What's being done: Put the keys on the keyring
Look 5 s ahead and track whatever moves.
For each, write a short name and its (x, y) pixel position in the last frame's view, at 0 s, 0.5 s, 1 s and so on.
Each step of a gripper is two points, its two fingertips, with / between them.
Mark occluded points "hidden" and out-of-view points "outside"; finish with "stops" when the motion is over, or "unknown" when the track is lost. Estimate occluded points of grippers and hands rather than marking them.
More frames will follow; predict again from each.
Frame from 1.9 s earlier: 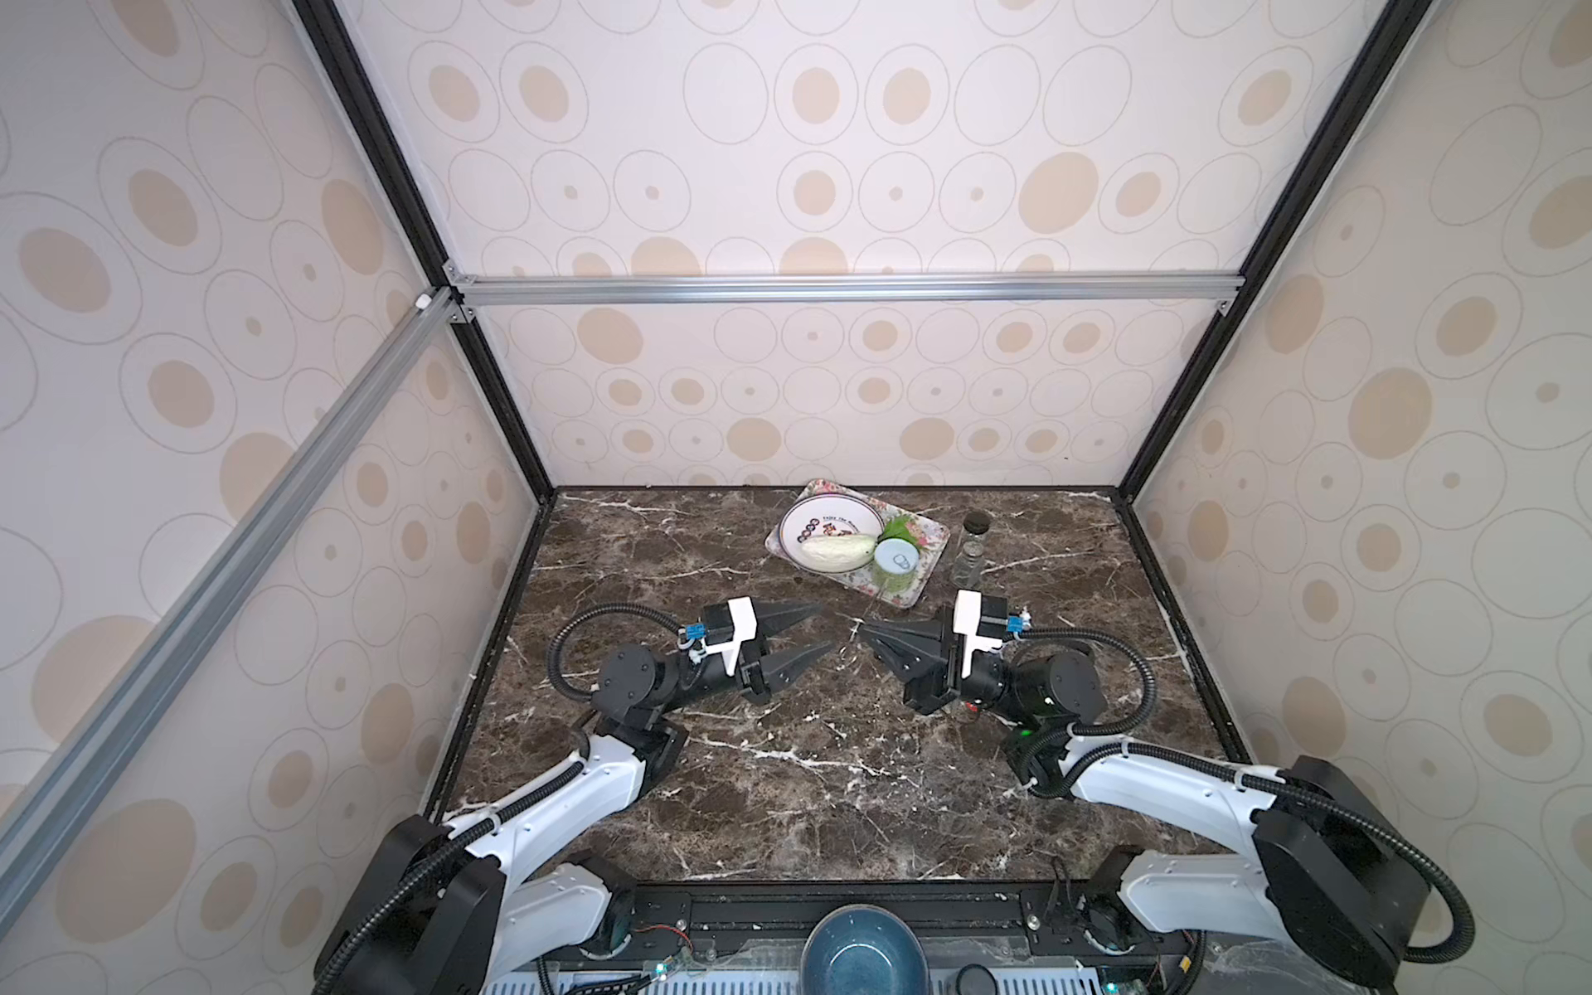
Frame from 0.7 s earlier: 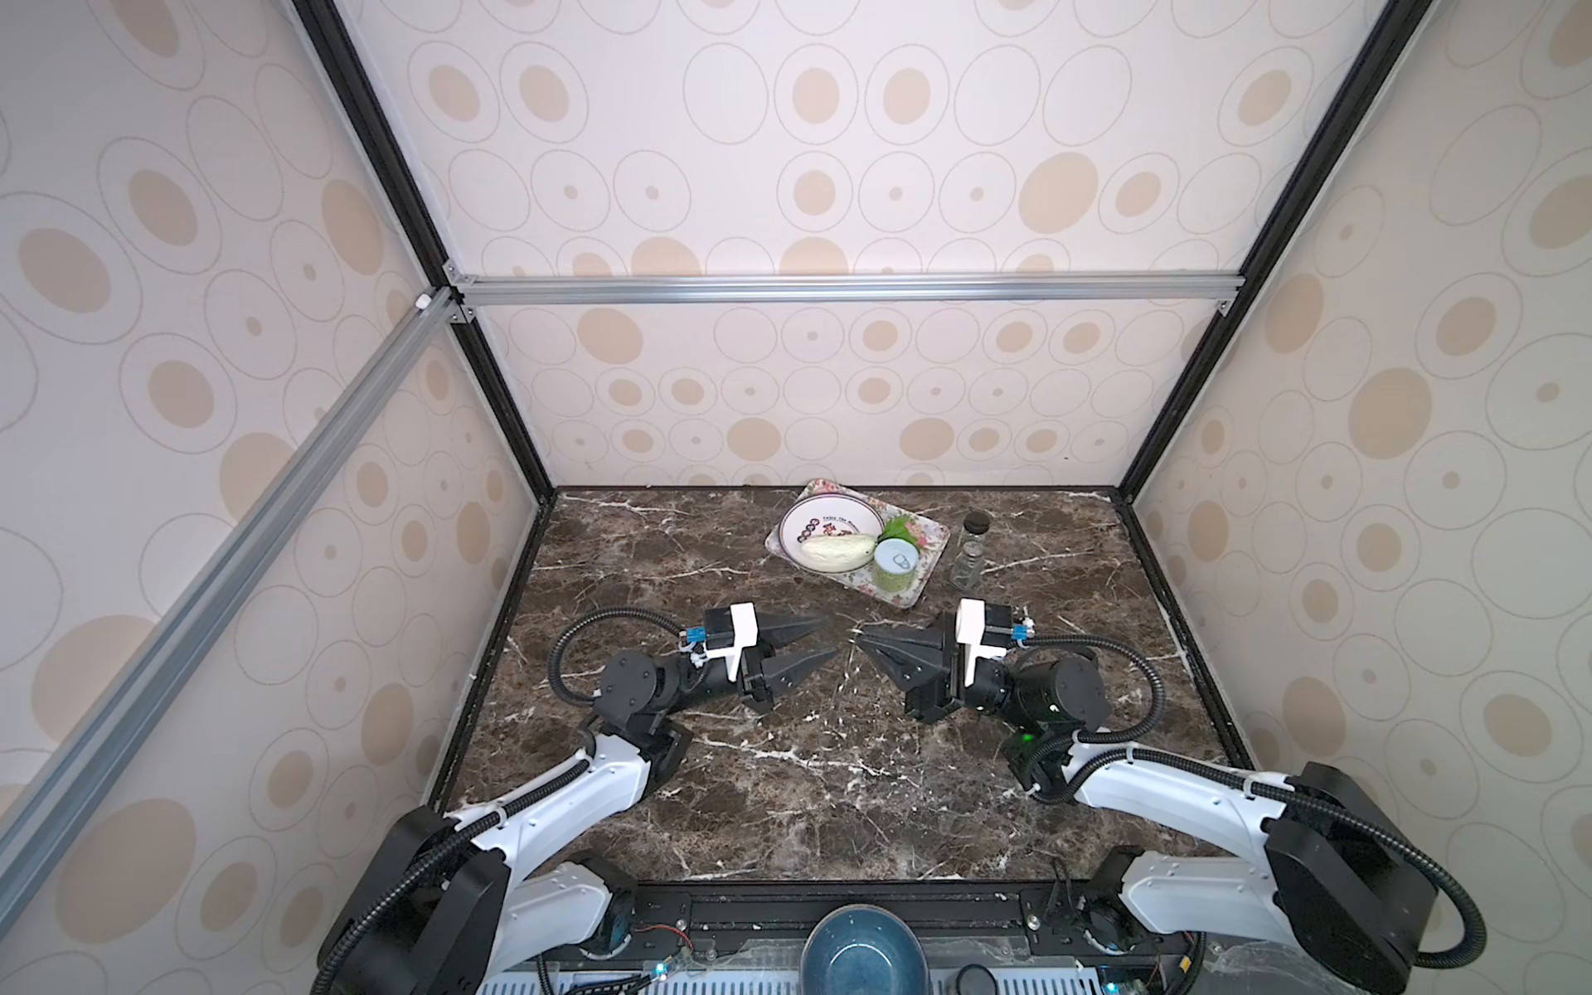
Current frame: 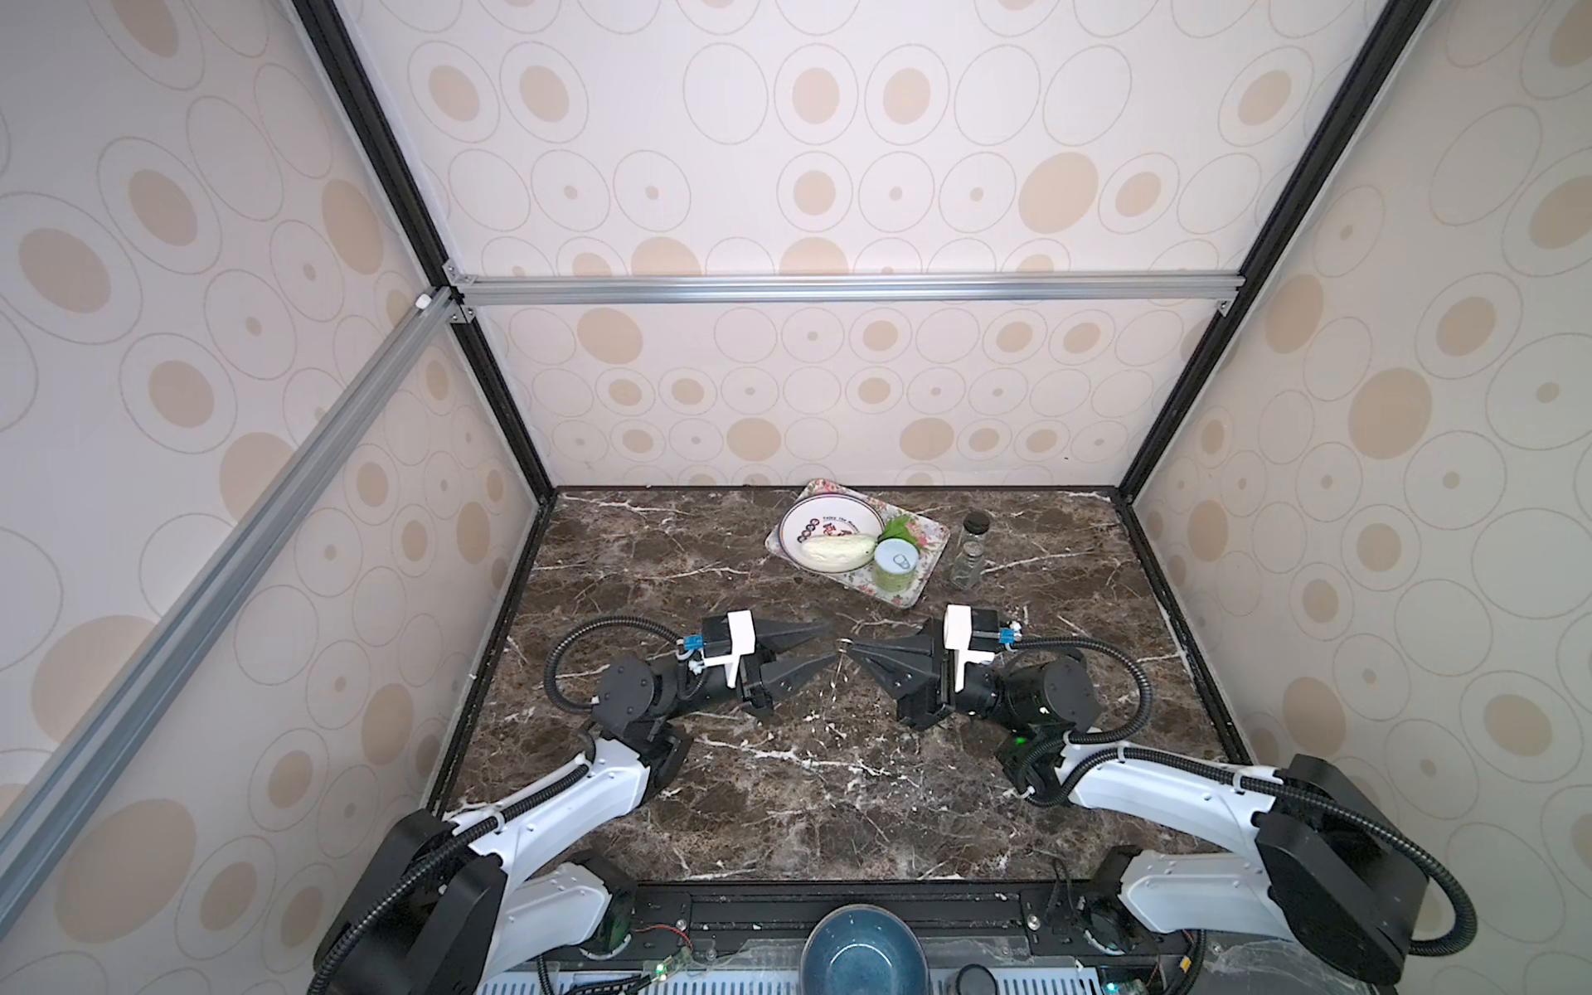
large metal keyring: (843, 664) (841, 667) (841, 669) (843, 657) (837, 628) (825, 612) stops
robot's left gripper: (832, 632)/(837, 654) (836, 647)/(837, 652) (837, 654)/(837, 655) (839, 642)/(839, 642) (843, 586)/(843, 586) (836, 576)/(836, 576) stops
robot's right gripper: (851, 650)/(851, 650) (849, 653)/(849, 653) (846, 653)/(846, 653) (873, 650)/(881, 625) (935, 619)/(948, 616) (968, 670)/(980, 675) (969, 664)/(985, 675) (966, 675)/(980, 687) (943, 663)/(952, 669) stops

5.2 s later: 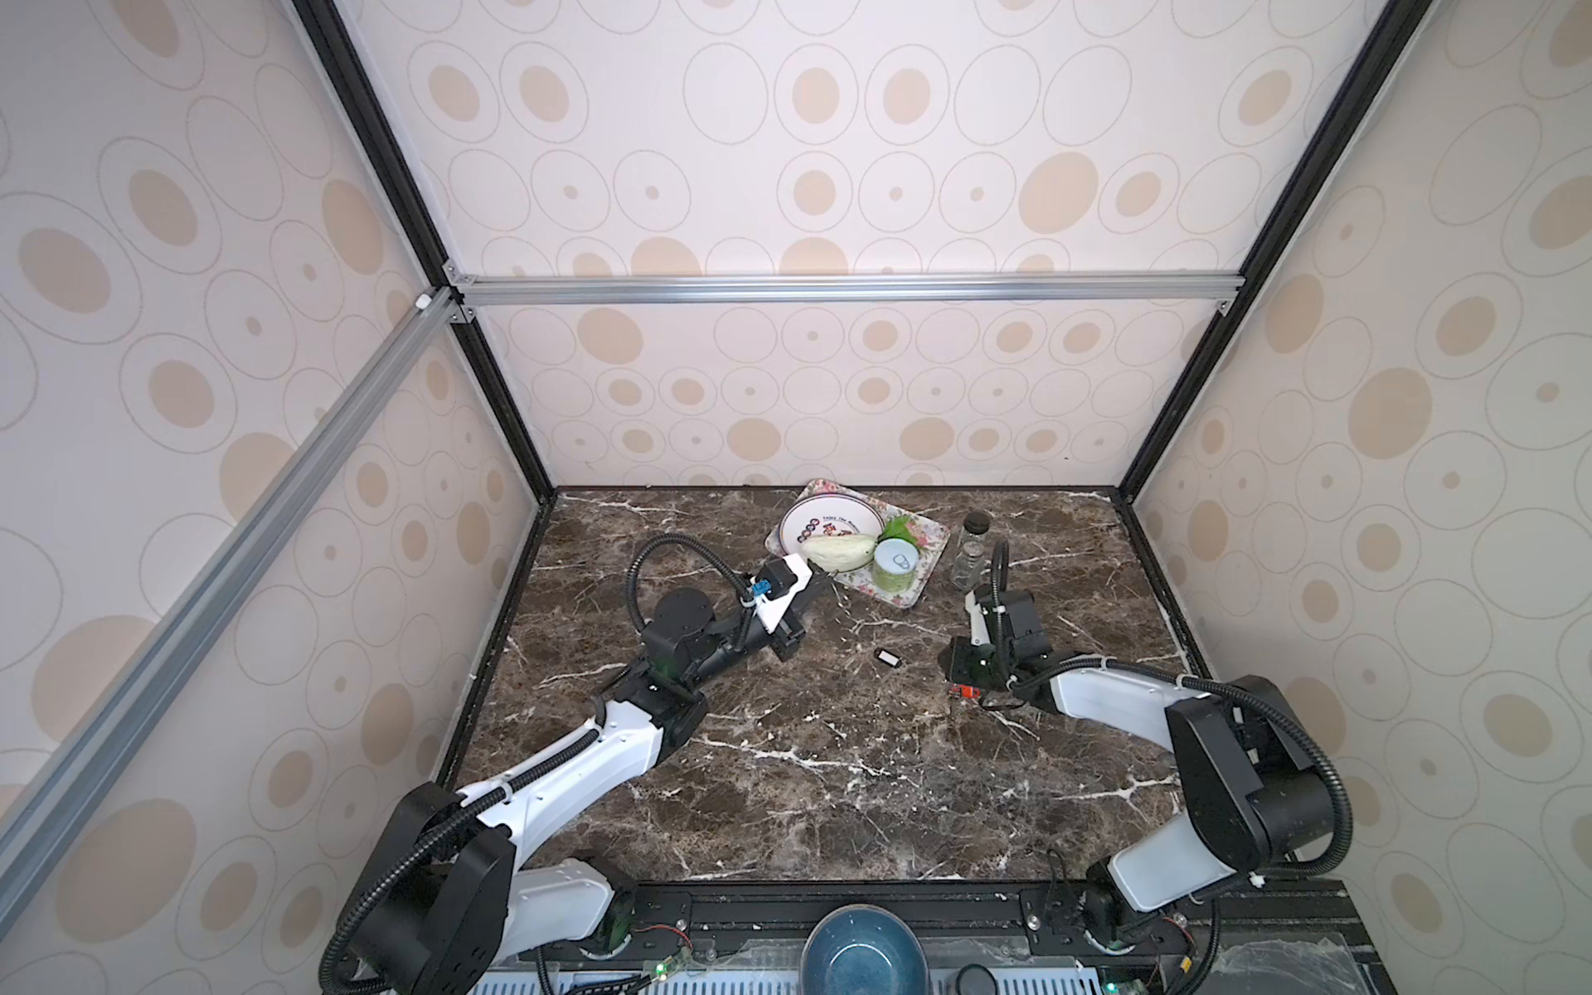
key with red tag: (968, 694) (968, 694) hidden hidden hidden hidden hidden hidden hidden hidden (957, 611)
robot's right gripper: (939, 658)/(950, 660) (943, 667)/(955, 669) (939, 672)/(950, 675) (940, 674)/(948, 676) (941, 675)/(947, 676) (942, 678)/(947, 679) (943, 680)/(948, 681) (946, 683)/(948, 684) (950, 672)/(950, 672) (962, 610)/(962, 610) (982, 586)/(982, 586)

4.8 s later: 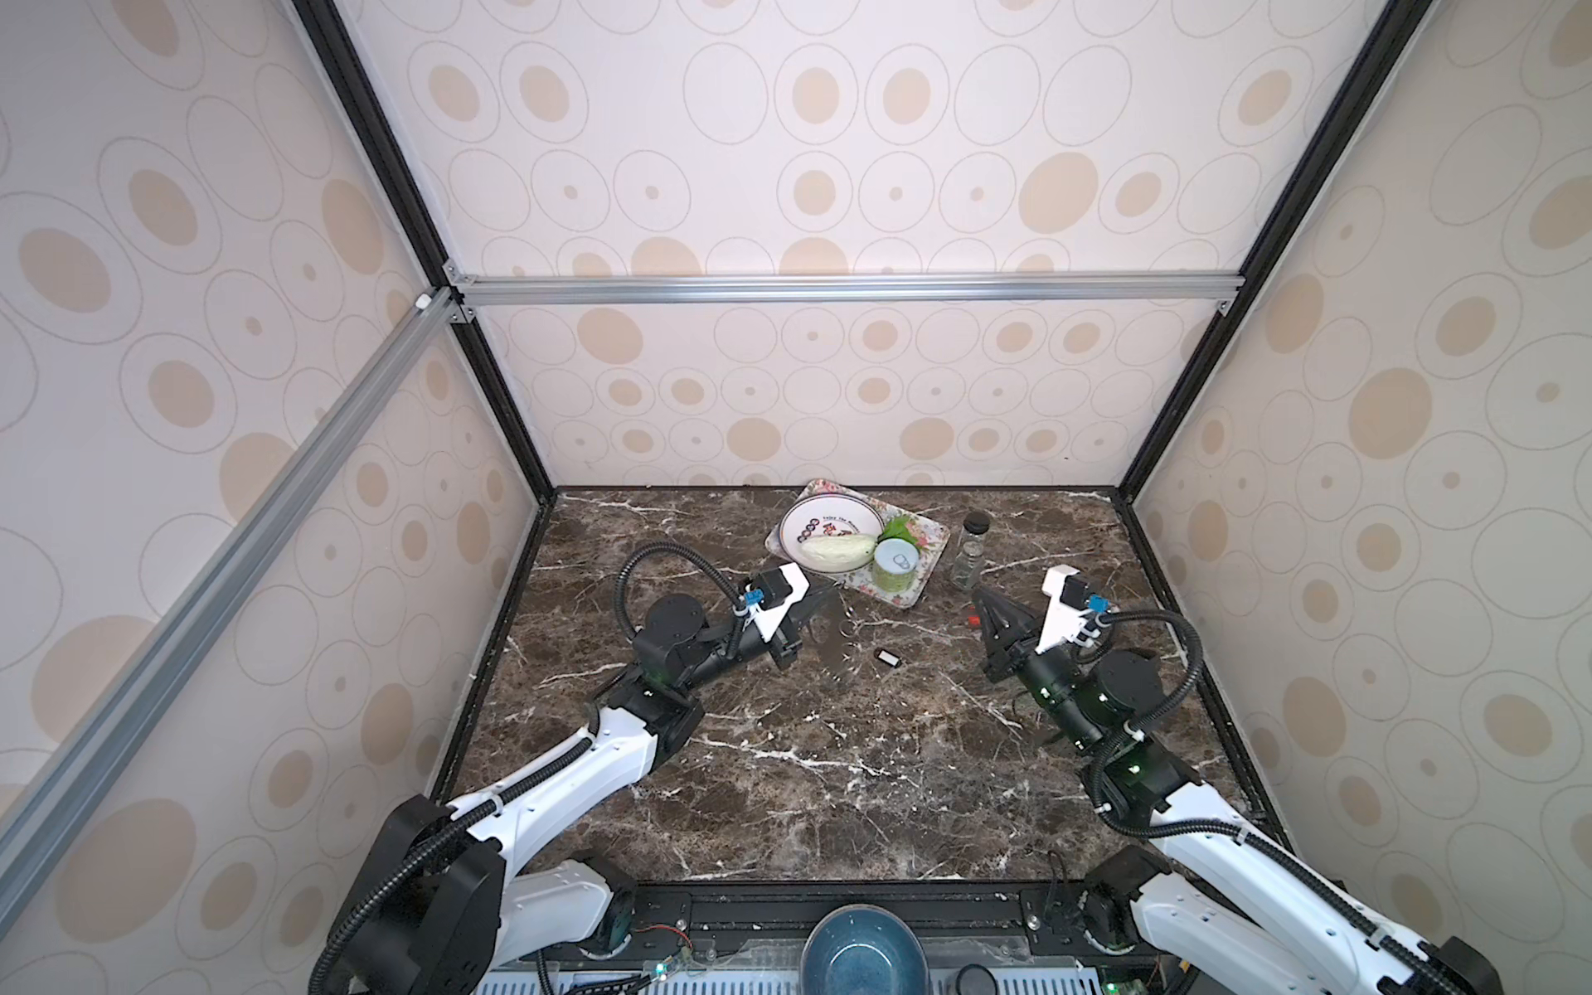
large metal keyring: (823, 614) (836, 621) (848, 629) (856, 637) (861, 644) stops
key with red tag: (975, 614) (929, 606) (940, 609) (913, 622) (888, 637) (878, 642) stops
robot's left gripper: (836, 588)/(836, 588) (842, 596)/(842, 596) (849, 607)/(849, 607) (853, 613)/(853, 613) (858, 620)/(858, 620) stops
robot's right gripper: (977, 590)/(977, 590) (940, 589)/(940, 589) (943, 587)/(943, 587) (917, 607)/(917, 607) (896, 612)/(896, 612) (875, 626)/(875, 626) (868, 624)/(868, 624) (874, 618)/(874, 618) stops

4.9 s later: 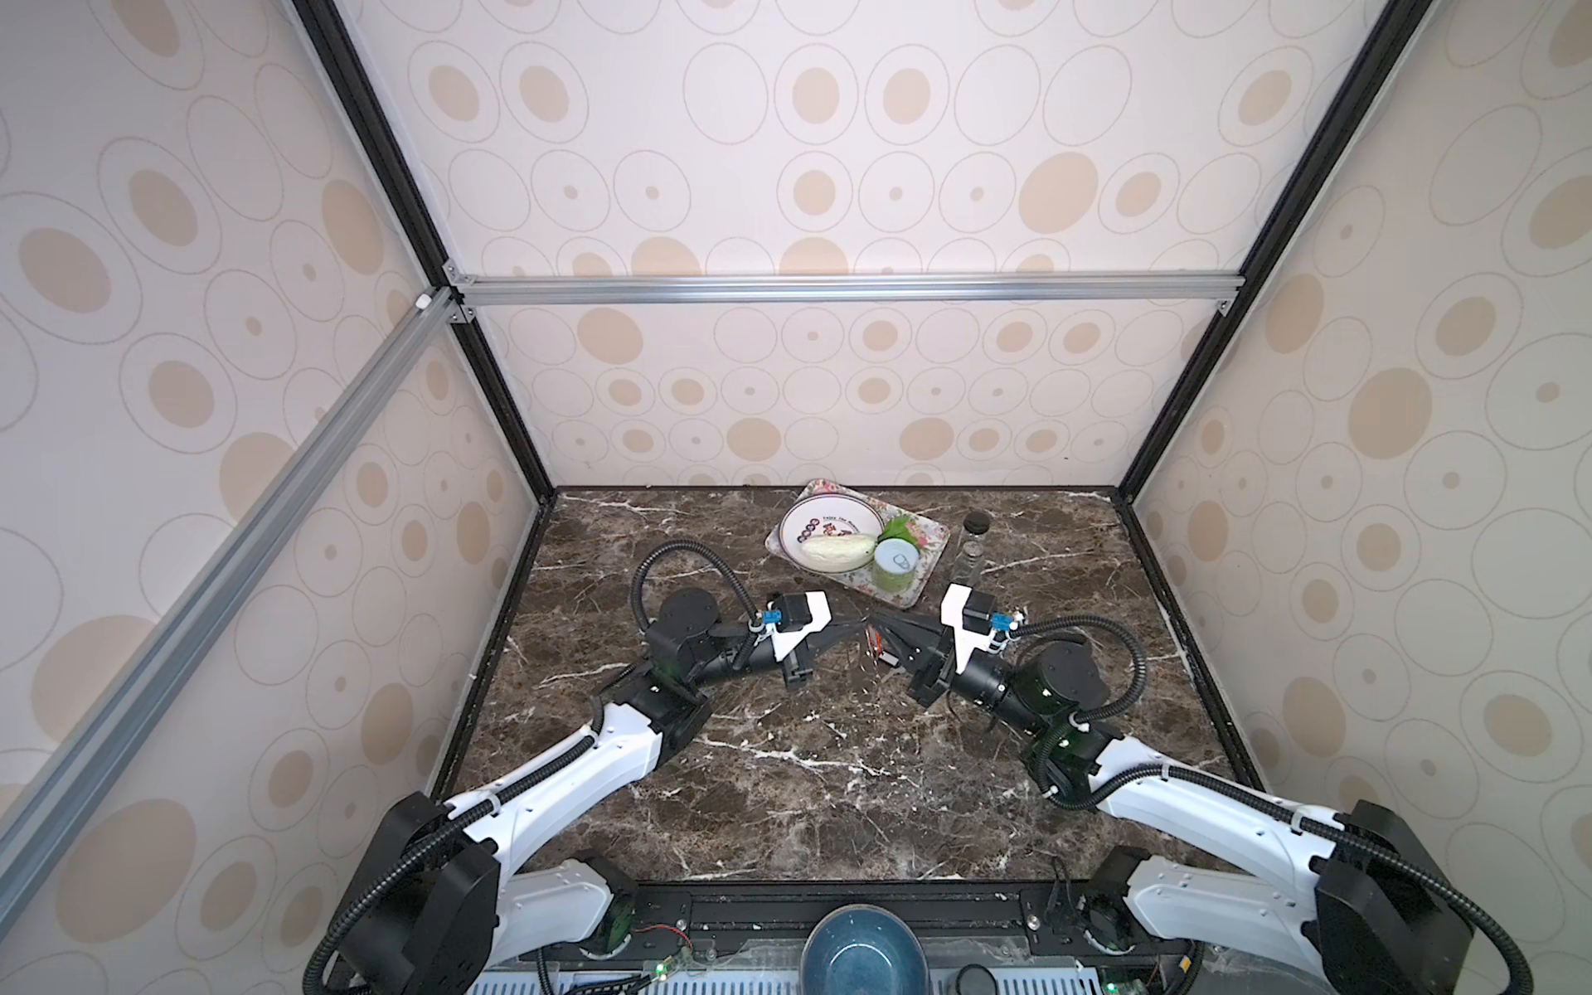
key with red tag: (873, 637) (873, 632) (873, 630) (881, 620) (935, 570) (883, 624) hidden hidden (923, 617) (913, 624) (903, 629)
robot's left gripper: (866, 627)/(866, 627) (867, 624)/(867, 624) (867, 626)/(868, 626) (874, 630)/(874, 631) (861, 599)/(861, 599) (860, 596)/(860, 596) (858, 596)/(858, 596) (868, 588)/(868, 588) (884, 603)/(884, 603) (890, 609)/(890, 610) (893, 615)/(893, 615)
robot's right gripper: (873, 614)/(873, 614) (877, 609)/(877, 609) (879, 607)/(879, 607) (885, 594)/(885, 594) (926, 580)/(926, 580) (883, 604)/(883, 604) (938, 586)/(938, 586) (927, 596)/(927, 596) (924, 601)/(924, 601) (913, 608)/(913, 608) (904, 609)/(904, 609)

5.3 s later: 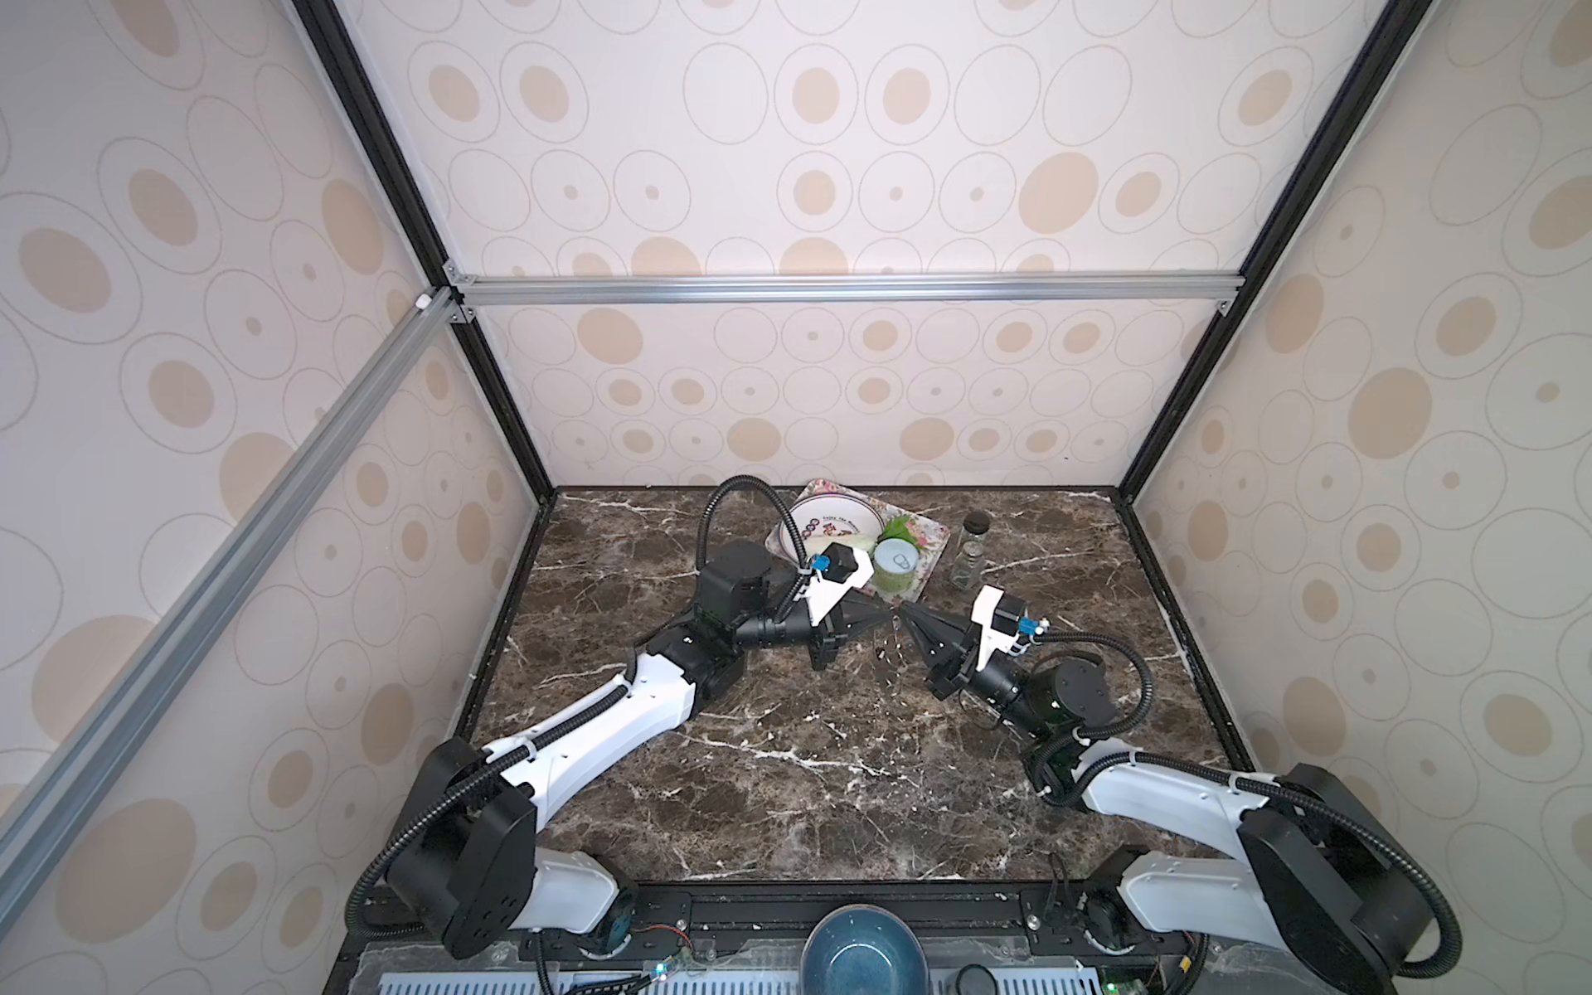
robot's right gripper: (900, 608)/(900, 608) (899, 606)/(899, 606) (901, 603)/(901, 603) (903, 601)/(903, 601) (907, 595)/(907, 595) (911, 595)/(911, 595) (924, 592)/(936, 583) (958, 605)/(973, 598) (951, 650)/(970, 641) (928, 681)/(944, 667) (913, 676)/(928, 660)

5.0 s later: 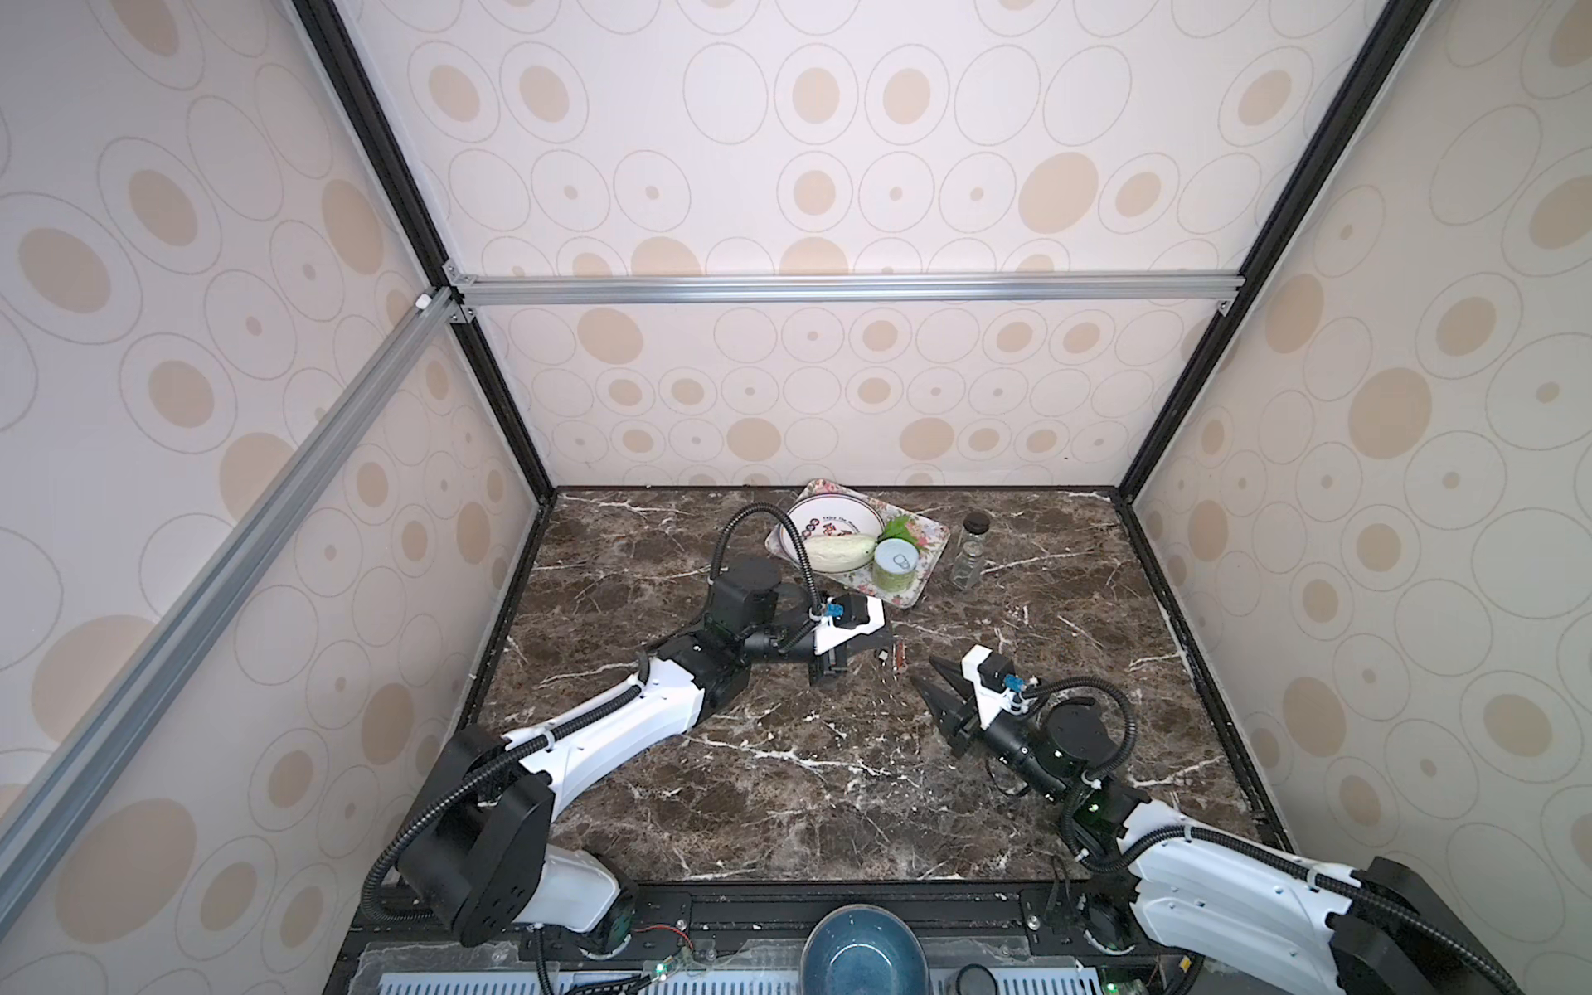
large metal keyring: (893, 652) (893, 652) (893, 654) (893, 657) (893, 660) (893, 661) (891, 663) (891, 664) (886, 672) (903, 684) (905, 682)
robot's right gripper: (913, 676)/(928, 660) (899, 664)/(917, 646) (891, 674)/(910, 652) (896, 656)/(914, 636) (893, 658)/(902, 646) (897, 654)/(898, 652) (899, 649)/(900, 648) (900, 647)/(901, 646) (909, 646)/(910, 645) stops

